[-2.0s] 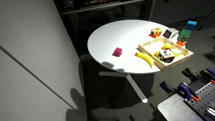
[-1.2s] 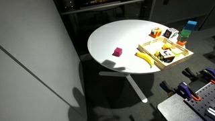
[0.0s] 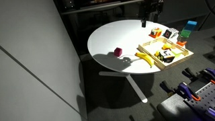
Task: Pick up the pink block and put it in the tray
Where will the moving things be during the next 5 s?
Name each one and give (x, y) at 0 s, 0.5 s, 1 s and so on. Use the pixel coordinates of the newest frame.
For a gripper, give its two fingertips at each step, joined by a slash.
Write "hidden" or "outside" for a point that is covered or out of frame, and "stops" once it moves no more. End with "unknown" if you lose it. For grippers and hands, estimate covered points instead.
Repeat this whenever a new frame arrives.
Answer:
gripper: (156, 23)/(145, 27) (148, 27)/(139, 33) (146, 29)/(137, 35) (144, 30)/(135, 35) (140, 31)/(131, 36) (136, 36)/(129, 41) (130, 37)/(124, 42) (126, 40)/(120, 45) (124, 44)/(119, 49) (123, 47)/(117, 52) (121, 47)/(116, 52)

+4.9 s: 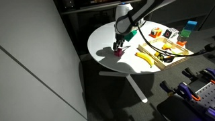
pink block: (118, 52) (119, 52) (121, 47) (124, 42) (128, 37) (135, 35) (146, 34) (157, 32) (159, 46) stops
gripper: (121, 47)/(116, 52) (119, 49)/(115, 52) (120, 45)/(117, 48) (124, 39)/(121, 42) (129, 35)/(125, 38) (137, 33)/(132, 35) (147, 32)/(142, 34) (159, 29)/(154, 32) (167, 22)/(157, 27) (165, 18)/(154, 23) (161, 20)/(150, 22)

